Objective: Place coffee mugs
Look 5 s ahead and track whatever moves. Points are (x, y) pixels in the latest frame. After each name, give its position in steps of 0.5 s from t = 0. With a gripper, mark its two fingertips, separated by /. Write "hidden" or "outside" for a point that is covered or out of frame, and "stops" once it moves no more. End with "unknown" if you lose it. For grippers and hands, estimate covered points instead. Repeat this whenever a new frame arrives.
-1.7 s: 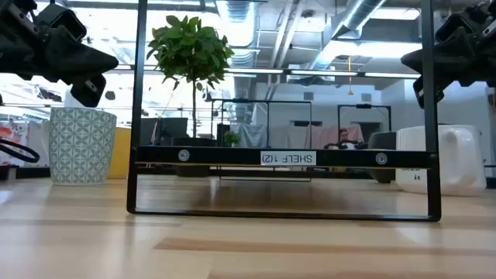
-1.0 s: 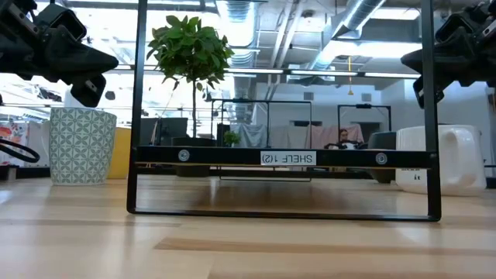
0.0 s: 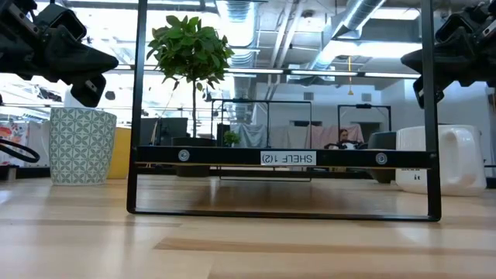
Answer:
robot's left gripper: (113, 62)/(113, 62) (113, 62)/(113, 62) (113, 62)/(113, 62) (113, 62)/(113, 62) (113, 62)/(113, 62) (113, 62)/(113, 62) (127, 36)/(127, 36) (131, 45)/(135, 31) (134, 72)/(145, 55) stops
robot's right gripper: (404, 62)/(403, 64) (404, 62)/(403, 64) (404, 62)/(403, 64) (404, 62)/(403, 64) (404, 62)/(403, 64) (400, 15)/(398, 17) outside (362, 12)/(363, 18) (359, 32)/(365, 50) (387, 60)/(395, 78) (393, 86)/(410, 104)

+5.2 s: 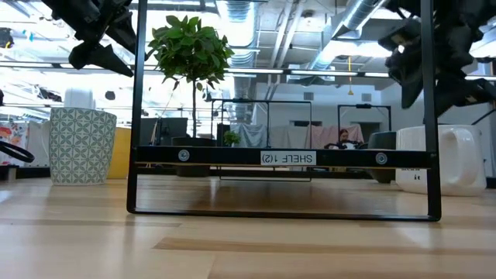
white mug with lettering: (440, 160) (436, 159) (376, 113) (312, 102) (296, 126) (298, 134) stops
robot's left gripper: (135, 72)/(146, 58) (135, 72)/(146, 58) (136, 71)/(145, 59) (137, 70)/(146, 58) (136, 70)/(146, 59) (136, 70)/(146, 58) (136, 70)/(146, 59) (136, 71)/(146, 59) (145, 62)/(150, 46) (122, 95)/(129, 90) (115, 133)/(124, 135)
robot's right gripper: (402, 107)/(424, 122) (393, 147)/(417, 154) (351, 82)/(353, 83) (283, 68)/(285, 70) (284, 117)/(285, 117) (281, 121)/(284, 121) (282, 115)/(286, 116) (316, 69)/(319, 71) (341, 39)/(345, 46) (327, 22)/(330, 30) (327, 25)/(329, 32)

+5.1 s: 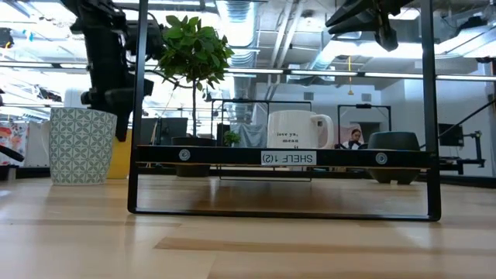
yellow mug: (115, 153) (115, 142) (158, 80) (184, 92) (210, 105) (236, 118) (242, 121) (248, 125) stops
robot's left gripper: (114, 137)/(123, 139) (124, 124)/(124, 124) (163, 64)/(163, 64) (225, 81)/(225, 81) (232, 101)/(232, 101) (233, 107)/(233, 107) (238, 115)/(238, 116) (238, 114)/(238, 114) (240, 82)/(240, 81) (212, 9)/(216, 0) (143, 35)/(142, 22)

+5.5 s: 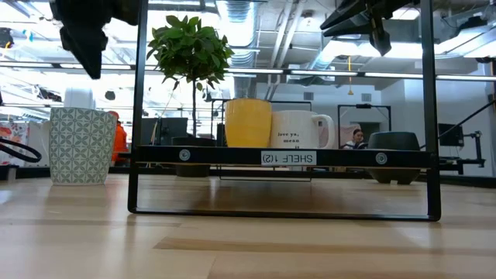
grey and white patterned mug: (80, 146) (80, 146) (94, 131) (165, 69) (228, 75) (240, 112) stops
robot's left gripper: (100, 79)/(100, 71) (92, 121)/(92, 122) (88, 123)/(87, 123) (158, 31)/(158, 30) (200, 69)/(200, 69) (217, 98)/(215, 98) (223, 98)/(214, 100) (226, 84)/(212, 87) (204, 26)/(202, 19) (186, 14)/(188, 2) (184, 17)/(186, 5)
robot's right gripper: (322, 27)/(324, 34) (324, 33)/(327, 40) (325, 34)/(327, 40) (325, 34)/(328, 41) (327, 37)/(329, 44) (328, 41)/(331, 47) (328, 41)/(331, 47) (328, 40)/(331, 46) (326, 37)/(329, 43) (327, 38)/(335, 53) (370, 107)/(386, 111)

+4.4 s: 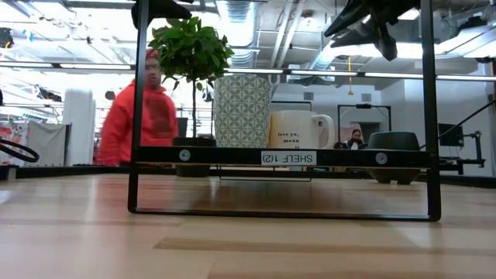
grey and white patterned mug: (243, 113) (243, 113) (243, 113) (243, 113) (243, 113) (243, 113) (241, 113) (235, 112) (231, 112) stops
black rounded mug: (394, 157) (394, 157) (394, 157) (401, 131) (408, 94) (383, 89) (323, 106) (310, 113) (305, 115) stops
robot's left gripper: (190, 14)/(191, 2) (184, 17)/(186, 6) (184, 18)/(185, 6) (182, 20)/(184, 9) (182, 20)/(183, 8) (182, 20)/(184, 8) (182, 20)/(184, 8) (182, 20)/(184, 8) (182, 20)/(184, 8) (182, 20)/(184, 8) (185, 13)/outside
robot's right gripper: (325, 35)/(331, 46) (365, 94)/(382, 100) (370, 137)/(383, 137) (382, 144)/(383, 143) (431, 64)/(431, 66) (385, 68)/(384, 71) (326, 90)/(326, 91) (302, 94)/(304, 97) (301, 96)/(303, 100) (295, 92)/(302, 103) (325, 39)/(327, 57)

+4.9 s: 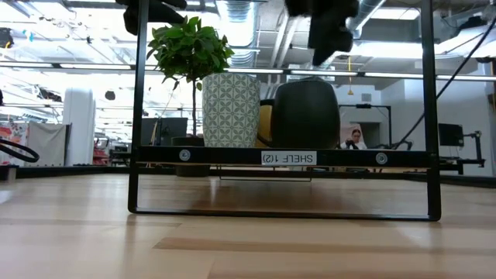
teal and green glazed mug: hidden hidden hidden hidden hidden hidden hidden (91, 12) (180, 31) (203, 54) (205, 78)
robot's left gripper: (183, 18)/(185, 5) (189, 2)/outside outside outside outside outside outside (74, 11)/(71, 9) (186, 33)/(186, 31) (198, 58)/(199, 57) (199, 77)/(199, 76)
robot's right gripper: (314, 50)/(318, 67) (394, 46)/(395, 66) outside/(344, 21) (338, 4)/(342, 26) (334, 11)/(339, 32) (335, 13)/(341, 34) (337, 17)/(342, 36) (337, 17)/(342, 36) (338, 21)/(344, 40) stops

